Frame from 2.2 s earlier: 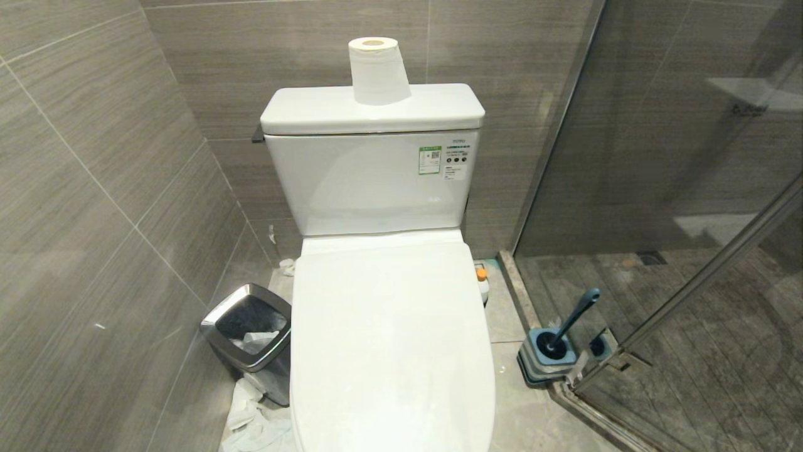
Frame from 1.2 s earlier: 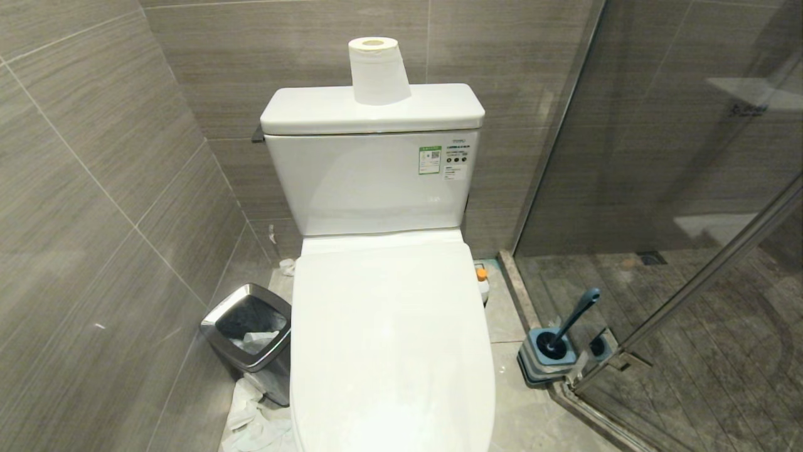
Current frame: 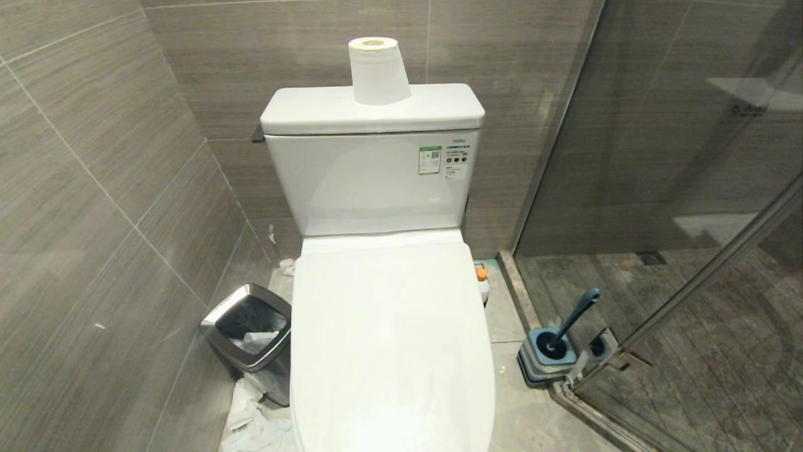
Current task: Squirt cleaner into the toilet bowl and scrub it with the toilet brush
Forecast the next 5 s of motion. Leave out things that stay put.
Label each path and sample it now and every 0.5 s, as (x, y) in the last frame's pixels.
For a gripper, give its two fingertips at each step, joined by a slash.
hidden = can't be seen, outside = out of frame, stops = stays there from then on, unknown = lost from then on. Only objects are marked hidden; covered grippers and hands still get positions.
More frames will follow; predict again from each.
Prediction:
robot's left gripper: outside outside outside outside outside outside outside outside outside outside (113, 178)/(115, 178)

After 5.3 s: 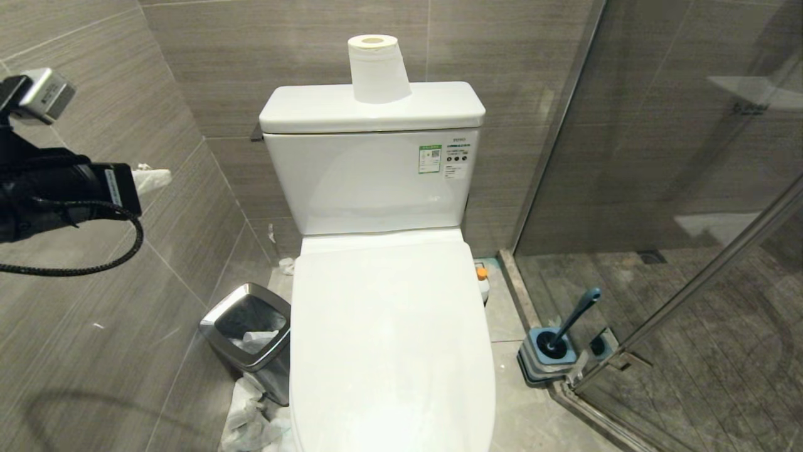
robot's left gripper: (166, 177)/(167, 177) (211, 208)/(212, 207) (237, 228)/(237, 228) (252, 266)/(253, 265) (262, 309)/(262, 308) (261, 333)/(262, 324) (265, 354)/(268, 345) (273, 363)/(274, 357) (278, 376)/(280, 373) (285, 384)/(287, 381) (289, 383)/(292, 383)

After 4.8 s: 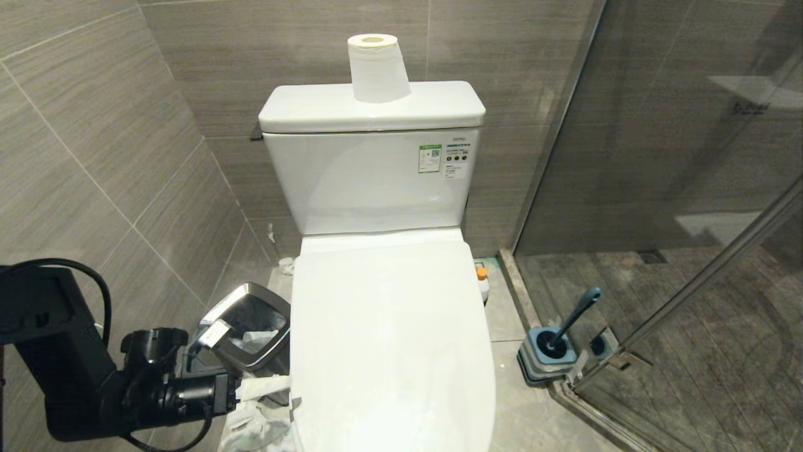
robot's left gripper: (288, 383)/(291, 383) (289, 385)/(294, 385) (291, 387)/(298, 389) (294, 389)/(301, 391) (295, 390)/(308, 394) (299, 391)/(310, 396) (301, 390)/(309, 395) (294, 383)/(305, 386) (280, 375)/(293, 376) (280, 373)/(288, 374) (278, 363)/(279, 363)

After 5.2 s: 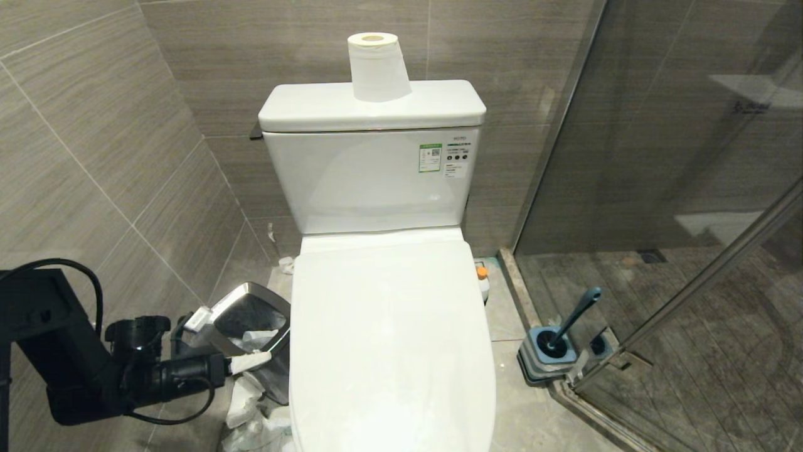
robot's left gripper: (270, 357)/(270, 357) (255, 347)/(256, 347) (253, 344)/(254, 344) (249, 341)/(250, 341) (249, 355)/(251, 350) (252, 371)/(255, 366) (265, 389)/(270, 390) (276, 397)/(285, 401) (282, 402)/(292, 406) (287, 408)/(299, 413) (286, 403)/(296, 406)

